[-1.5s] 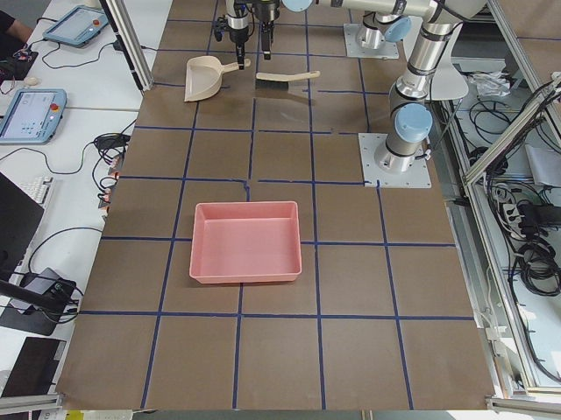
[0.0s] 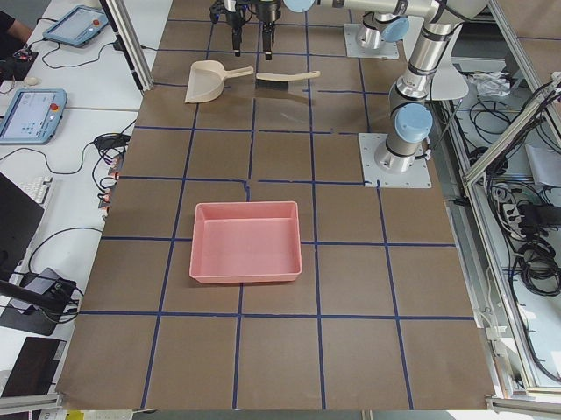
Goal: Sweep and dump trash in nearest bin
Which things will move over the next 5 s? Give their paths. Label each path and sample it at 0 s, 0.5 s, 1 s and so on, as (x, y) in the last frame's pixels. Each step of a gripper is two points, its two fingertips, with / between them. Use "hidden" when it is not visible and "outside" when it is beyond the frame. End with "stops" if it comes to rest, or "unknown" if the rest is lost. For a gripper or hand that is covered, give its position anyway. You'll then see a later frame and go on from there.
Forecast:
robot's right gripper: (238, 56)/(240, 44) (248, 18)/(248, 6) outside outside outside outside outside outside outside outside outside

